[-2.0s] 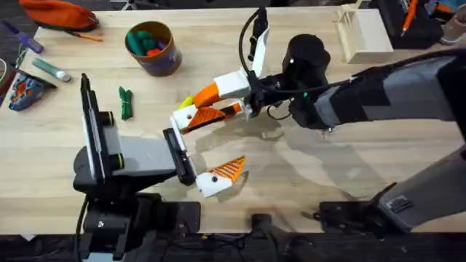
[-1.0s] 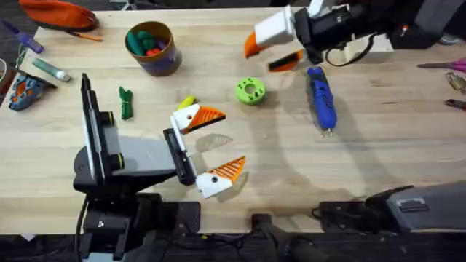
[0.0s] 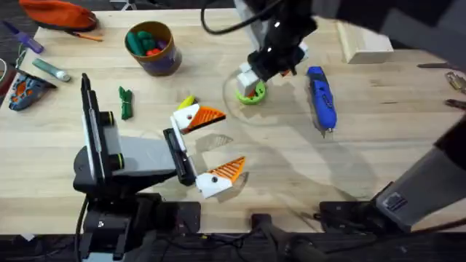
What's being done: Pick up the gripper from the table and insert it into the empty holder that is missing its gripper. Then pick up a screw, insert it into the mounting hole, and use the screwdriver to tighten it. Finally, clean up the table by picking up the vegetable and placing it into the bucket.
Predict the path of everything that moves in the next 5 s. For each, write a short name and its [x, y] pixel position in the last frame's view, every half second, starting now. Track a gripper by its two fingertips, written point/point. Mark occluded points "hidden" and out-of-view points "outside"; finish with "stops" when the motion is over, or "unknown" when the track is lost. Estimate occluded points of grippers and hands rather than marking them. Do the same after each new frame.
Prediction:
right gripper: [250, 96]/[282, 76] [242, 96]/[276, 77] [241, 102]/[268, 87] [243, 104]/[265, 91] [247, 101]/[260, 93] [250, 99]/[256, 96] [251, 99]/[255, 97] [251, 99]/[255, 97] [251, 98]/[254, 96] [251, 97]/[254, 95] [252, 90]/[255, 88]

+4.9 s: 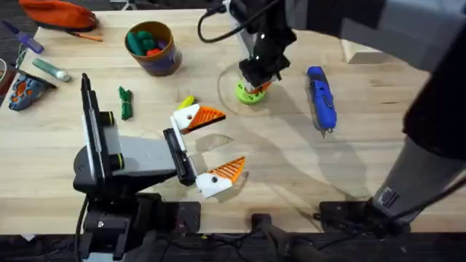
small black screw: [252, 93] [254, 76] [266, 54] [258, 54] [245, 60] hidden hidden hidden hidden hidden hidden
right gripper: [251, 93]/[254, 92] [253, 76]/[256, 74] [265, 54]/[268, 52] [257, 54]/[260, 53] [243, 60]/[247, 58] [216, 88]/[220, 86] [189, 115]/[192, 113] stops

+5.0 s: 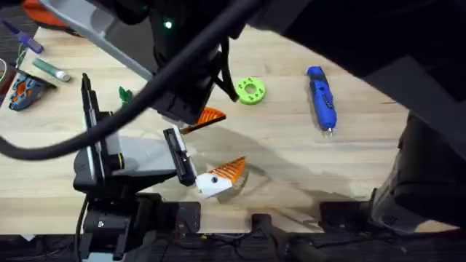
right gripper: [187, 118]/[190, 116] [188, 118]/[191, 116] [188, 118]/[191, 116] [188, 118]/[191, 116] [188, 118]/[191, 116] [188, 118]/[191, 116] [188, 118]/[191, 116] [188, 119]/[191, 116] [187, 121]/[192, 115] [183, 134]/[202, 104] [183, 141]/[212, 89]

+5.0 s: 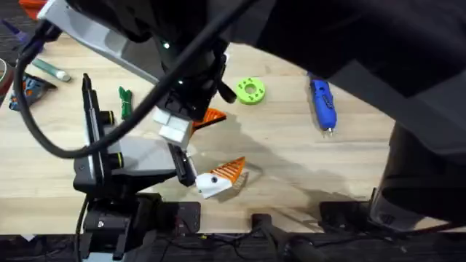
right gripper: [183, 141]/[212, 89] [220, 113]/[257, 74] [257, 84]/[302, 60] [287, 78]/[335, 65] [311, 70]/[359, 66] [313, 74]/[358, 72] [310, 82]/[352, 79] [310, 86]/[350, 81] [304, 94]/[341, 90] [300, 97]/[337, 94] [299, 98]/[335, 96]

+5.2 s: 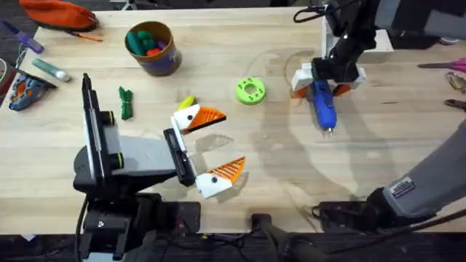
blue electric screwdriver: [322, 100] [321, 99] [326, 87] [333, 69] [341, 50] [321, 33] [315, 28] [316, 28] [312, 18] [295, 6] [280, 9]
small black screw: [190, 117] [190, 117] [190, 117] [190, 117] [190, 117] [190, 117] [190, 117] [192, 122] [198, 138] stops
left gripper: [226, 116]/[245, 156] [226, 116]/[245, 156] [226, 116]/[245, 156] [226, 116]/[245, 156] [226, 116]/[245, 156] [226, 116]/[245, 156] [226, 116]/[245, 156] [228, 120]/[242, 151] [234, 134]/[235, 136] stops
right gripper: [299, 98]/[334, 95] [306, 94]/[331, 93] [315, 79]/[332, 79] [322, 56]/[338, 58] [329, 33]/[343, 37] [311, 10]/[326, 18] [305, 3]/[321, 12] [305, 3]/[321, 12] [305, 3]/[321, 12] outside outside

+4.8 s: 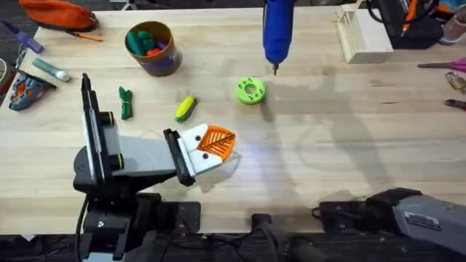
blue electric screwdriver: [279, 9] [273, 10] [239, 16] [219, 25] [201, 40] [192, 53] [192, 60] [193, 66] [210, 56] [196, 63] [188, 67]
right gripper: outside outside outside [197, 10]/[203, 0] [187, 40]/[189, 12] [181, 66]/[178, 27] [183, 74]/[176, 38] [185, 81]/[174, 50] [199, 79]/[182, 45] [186, 86]/[171, 53] [178, 90]/[164, 57]

